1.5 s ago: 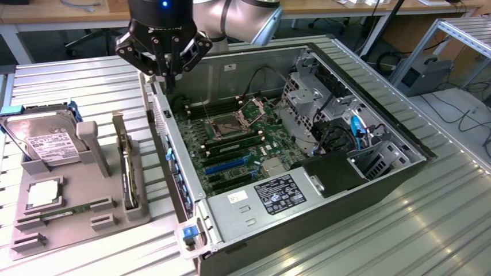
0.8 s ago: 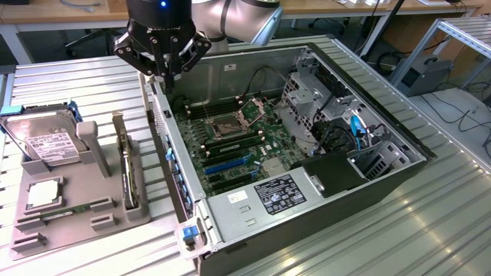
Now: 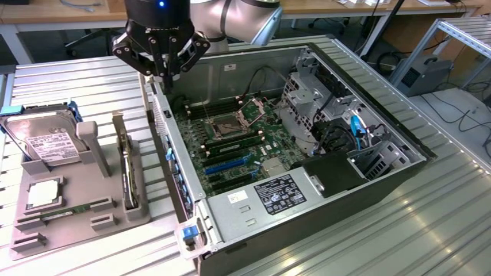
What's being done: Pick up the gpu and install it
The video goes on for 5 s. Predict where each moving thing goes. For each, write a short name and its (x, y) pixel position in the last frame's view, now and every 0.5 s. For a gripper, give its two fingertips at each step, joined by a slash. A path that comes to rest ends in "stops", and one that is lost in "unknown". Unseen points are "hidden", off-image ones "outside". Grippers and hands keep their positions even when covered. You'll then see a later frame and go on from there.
gripper: (169, 91)/(169, 91) (168, 91)/(168, 91) (168, 91)/(167, 91) (167, 91)/(167, 91) (166, 92)/(166, 92) (166, 92)/(165, 92) (164, 92)/(164, 92) (159, 93)/(159, 93) (155, 94)/(154, 94) stops

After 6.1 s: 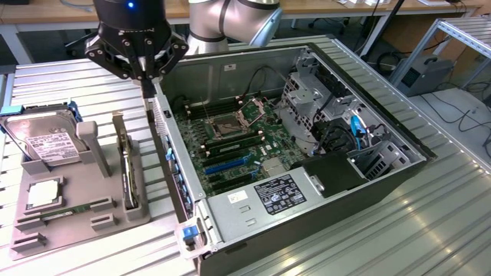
gripper: (149, 94)/(149, 95) (148, 95)/(147, 95) (147, 95)/(146, 95) (146, 95)/(145, 95) (144, 95)/(144, 95) (143, 95)/(143, 96) (142, 96)/(142, 96) (141, 96)/(141, 96) (140, 96)/(140, 96) stops

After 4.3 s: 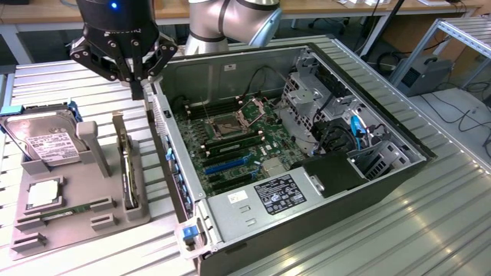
gripper: (139, 96)/(139, 96) (137, 97)/(137, 97) (136, 97)/(135, 97) (133, 97)/(133, 97) (131, 98)/(131, 98) (129, 98)/(129, 98) (127, 98)/(127, 98) (126, 98)/(125, 99) stops

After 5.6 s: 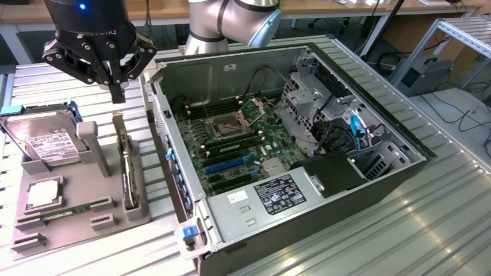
gripper: (120, 99)/(120, 100) (118, 100)/(118, 100) (116, 100)/(115, 100) (114, 100)/(114, 100) (114, 100)/(114, 100) (115, 103)/(115, 103) (115, 105)/(115, 105) (116, 107)/(115, 107) (116, 109)/(116, 109) stops

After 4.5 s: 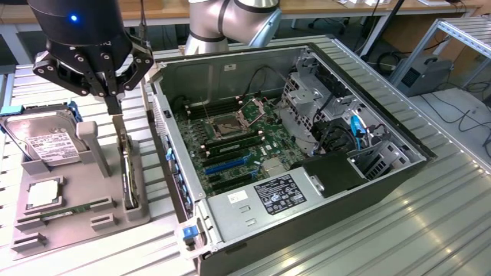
gripper: (116, 111)/(116, 111) (117, 112)/(116, 112) (117, 114)/(117, 114) (117, 115)/(117, 115) (118, 116)/(117, 117) (118, 118)/(117, 118) (118, 119)/(118, 119) (119, 120)/(118, 120) stops

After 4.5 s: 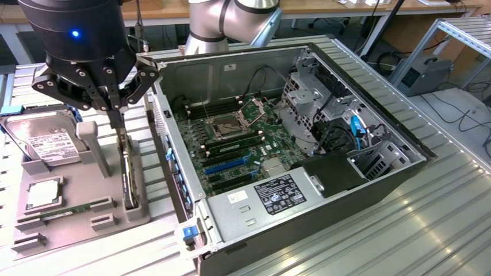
gripper: (119, 124)/(119, 124) (119, 124)/(118, 124) (118, 124)/(118, 124) (118, 124)/(118, 124) (119, 124)/(118, 124) (127, 122)/(109, 125) (128, 122)/(107, 125) (123, 124)/(102, 127) stops

